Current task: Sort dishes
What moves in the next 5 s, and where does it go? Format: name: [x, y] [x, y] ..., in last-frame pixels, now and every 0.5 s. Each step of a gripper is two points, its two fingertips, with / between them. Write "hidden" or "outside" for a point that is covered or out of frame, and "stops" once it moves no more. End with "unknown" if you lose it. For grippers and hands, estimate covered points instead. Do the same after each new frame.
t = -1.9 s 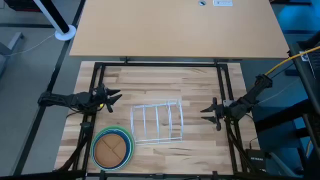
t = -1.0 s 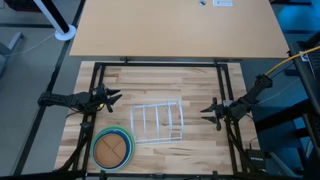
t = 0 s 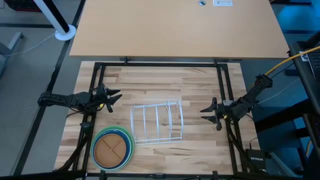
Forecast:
wooden plate: [110, 150] [110, 150] [110, 150] [110, 150] [110, 150] [110, 150] [110, 150] [111, 150] [111, 150] [114, 150] [118, 148]
robot's left gripper: [121, 91]/[122, 95] [121, 91]/[122, 95] [119, 91]/[119, 95] [115, 106]/[111, 110] [121, 136]/[120, 139] [121, 156]/[124, 159] [124, 159]/[126, 162] [123, 158]/[126, 161] [124, 160]/[124, 160] [125, 158]/[125, 158] [124, 154]/[124, 154]

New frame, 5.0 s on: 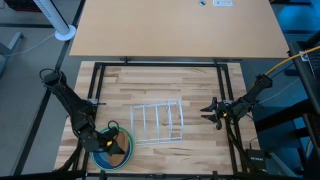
wooden plate: [118, 148] [120, 137] [122, 120] [130, 114] [137, 119] [139, 122] stops
robot's left gripper: [124, 154]/[124, 154] [123, 143]/[123, 143] [118, 124]/[118, 124] [129, 118]/[129, 118] [140, 128]/[140, 128] [142, 131]/[142, 131] [140, 130]/[140, 130] stops

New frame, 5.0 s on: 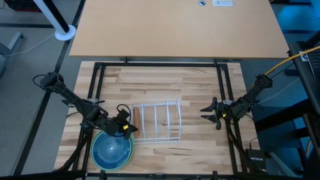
robot's left gripper: [138, 129]/[138, 130] [137, 129]/[138, 131] [124, 147]/[125, 149] [115, 160]/[116, 163] [120, 162]/[121, 165] [120, 160]/[122, 163] [121, 156]/[122, 159] [106, 141]/[109, 144] [105, 139]/[108, 141] [103, 134]/[106, 135] [102, 134]/[105, 135]
robot's right gripper: [201, 116]/[200, 111] [201, 116]/[200, 111] [201, 116]/[200, 111] [201, 115]/[200, 111] [201, 114]/[200, 112] [201, 117]/[199, 114] [176, 142]/[176, 136] [149, 153]/[149, 147] [136, 160]/[135, 154] [132, 159]/[130, 153] [134, 159]/[132, 153]

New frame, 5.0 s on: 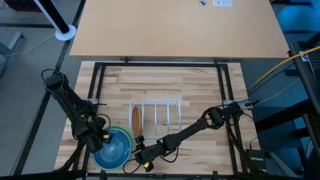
blue patterned plate: [112, 149] [113, 152] [114, 154] [118, 158] [118, 159] [118, 159] [118, 159] [121, 162] [120, 161] stops
pale blue plate: [112, 149] [114, 152] [115, 154] [118, 158] [118, 159] [118, 159] [118, 159] [121, 162] [120, 161] stops
green plate: [113, 148] [114, 150] [115, 154] [118, 156] [118, 157] [118, 157] [119, 158] [122, 161] [121, 160] stops
robot's left gripper: [102, 134]/[105, 135] [103, 137]/[106, 139] [105, 139]/[108, 141] [108, 142]/[111, 144] [108, 142]/[112, 144] [108, 142]/[112, 144] [108, 143]/[112, 144] [110, 145]/[114, 147] [111, 143]/[114, 145] stops
robot's right gripper: [134, 159]/[132, 153] [134, 159]/[132, 153] [134, 159]/[132, 153] [134, 160]/[133, 154] [136, 166]/[133, 161] [137, 162]/[134, 158] [138, 162]/[134, 159] [137, 161]/[133, 157] [138, 165]/[134, 162] stops

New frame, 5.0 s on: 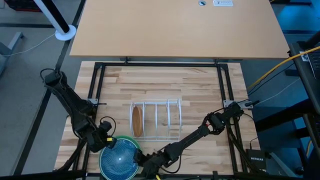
robot's left gripper: [109, 143]/[112, 144] [113, 164]/[114, 167] [118, 175]/[118, 179] [120, 174]/[120, 179] [121, 176]/outside [121, 179]/outside outside [125, 177]/outside [124, 176]/outside [123, 173]/[123, 178] [123, 167]/[123, 173]
robot's right gripper: [138, 165]/[134, 163] [135, 159]/[132, 155] [136, 159]/[134, 154] [134, 153]/[132, 148] [134, 151]/[132, 145] [133, 151]/[132, 146] [134, 152]/[132, 146] [135, 154]/[133, 149] stops

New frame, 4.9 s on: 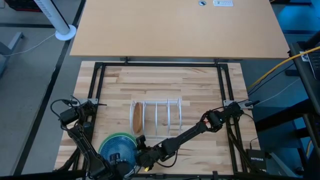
blue patterned plate: [118, 156] [117, 154] [116, 154] [116, 154] [116, 152] [114, 149] [113, 145] stops
robot's left gripper: [123, 169]/[123, 174] [123, 168]/[123, 174] [122, 168]/[123, 174] [122, 171]/[123, 177] [121, 165]/[122, 170] [119, 155]/[120, 160] [118, 155]/[120, 160] stops

